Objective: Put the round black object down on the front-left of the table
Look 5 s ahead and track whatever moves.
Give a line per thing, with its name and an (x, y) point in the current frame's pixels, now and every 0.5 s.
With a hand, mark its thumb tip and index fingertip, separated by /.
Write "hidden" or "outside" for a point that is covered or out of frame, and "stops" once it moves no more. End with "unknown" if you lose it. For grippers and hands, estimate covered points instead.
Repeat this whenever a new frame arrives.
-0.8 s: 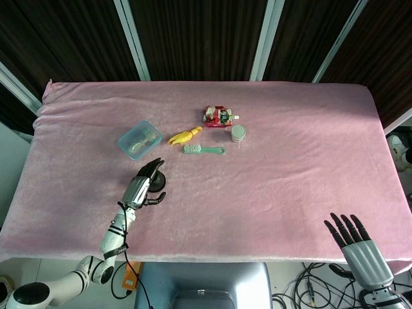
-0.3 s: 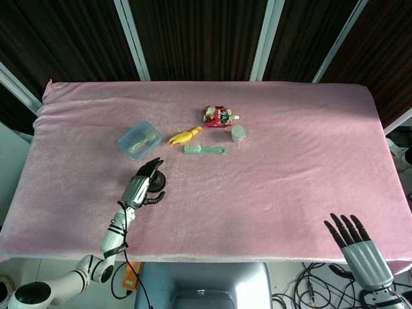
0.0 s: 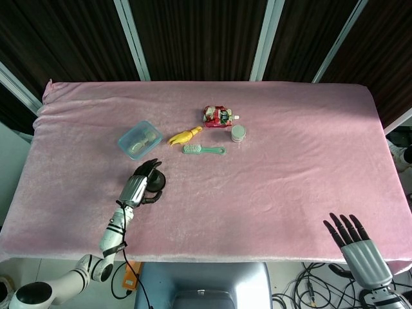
round black dice cup cover: (156, 181) (156, 182) (154, 186) (142, 183) (135, 180) (134, 179) (136, 181) (137, 183) (139, 188) (142, 194) (141, 194)
round black base with dice: (156, 183) (156, 183) (154, 187) (143, 184) (135, 181) (132, 181) (135, 182) (138, 184) (140, 189) (142, 195) (141, 195)
left robot hand: (161, 191)/(162, 162) (162, 191)/(164, 167) (159, 194)/(162, 174) (147, 192)/(152, 174) (141, 191)/(147, 172) (139, 190)/(146, 172) (140, 191)/(148, 173) (142, 193)/(148, 175) (144, 198)/(151, 180) (146, 203)/(153, 185) (144, 203)/(153, 177)

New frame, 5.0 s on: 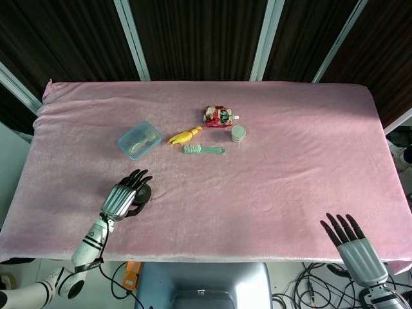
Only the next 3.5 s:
round black dice cup cover: (141, 194) (140, 194) (140, 196) (139, 197) (121, 200) (104, 203) (104, 199) (104, 198)
left robot hand: (144, 203)/(153, 177) (144, 204)/(154, 177) (142, 204)/(155, 180) (141, 205)/(156, 182) (125, 206)/(139, 182) (112, 205)/(123, 183) (108, 207)/(119, 183) (107, 212)/(114, 187)

